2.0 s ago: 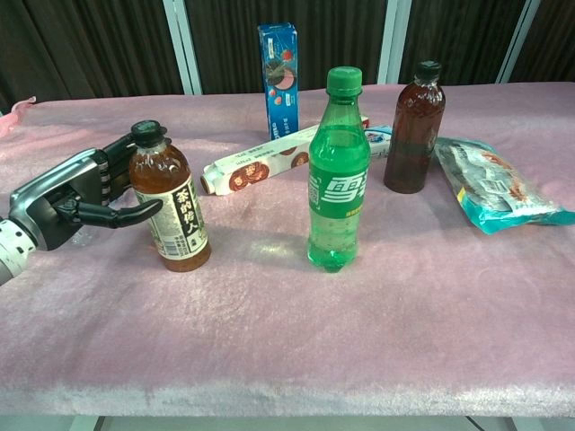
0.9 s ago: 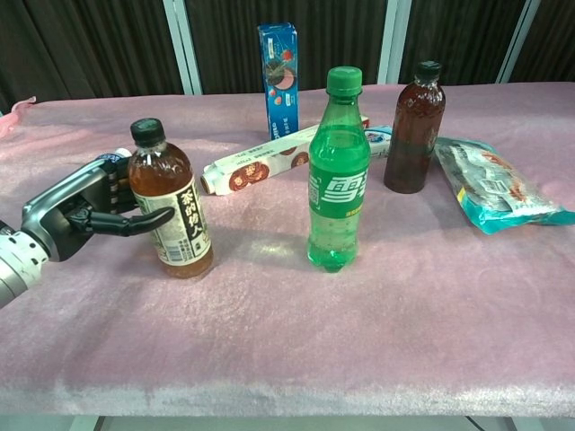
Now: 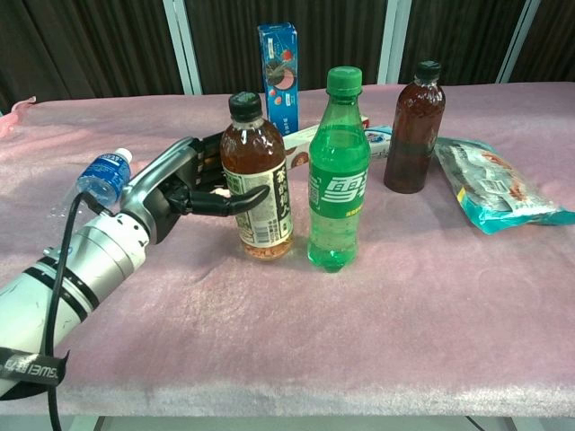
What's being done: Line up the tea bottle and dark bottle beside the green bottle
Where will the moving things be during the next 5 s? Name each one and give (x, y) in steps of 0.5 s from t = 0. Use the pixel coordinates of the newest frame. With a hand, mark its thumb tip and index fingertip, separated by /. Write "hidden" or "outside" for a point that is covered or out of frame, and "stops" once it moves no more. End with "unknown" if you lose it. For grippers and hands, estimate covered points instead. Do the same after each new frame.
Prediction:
tea bottle with cream label: (258, 180) (269, 194) (276, 203) (275, 206) (273, 207) (270, 207) (269, 201) (274, 205) stops
left robot hand: (269, 189)/(255, 133) (279, 202)/(264, 148) (288, 210)/(274, 156) (286, 213)/(273, 158) (283, 216)/(270, 159) (279, 216)/(267, 159) (276, 221)/(261, 149) (223, 211)/(221, 123) (156, 197)/(162, 99) outside outside

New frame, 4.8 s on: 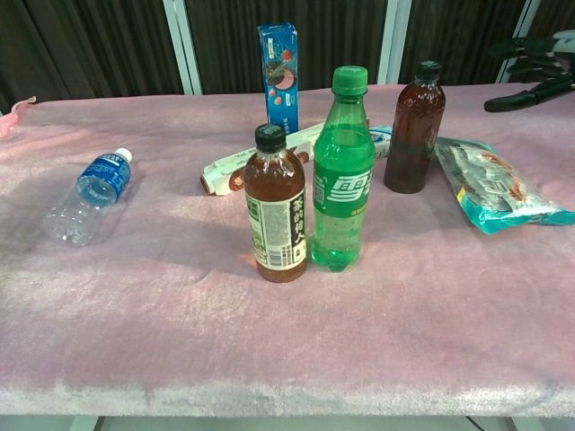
dark unlabeled bottle: (415, 130) (415, 130) (414, 130) (411, 126) (404, 113) (410, 139) (413, 168) (402, 181) (399, 188) (399, 192) (397, 193)
right robot hand: (485, 106)/(487, 51) (445, 124)/(446, 76) (410, 140)/(410, 99) (403, 129)/(405, 96) (391, 113)/(396, 82) (400, 141)/(406, 102) (404, 170)/(410, 126) (391, 182)/(395, 139) (387, 189)/(391, 144) (390, 195)/(390, 146) (392, 201)/(375, 147)

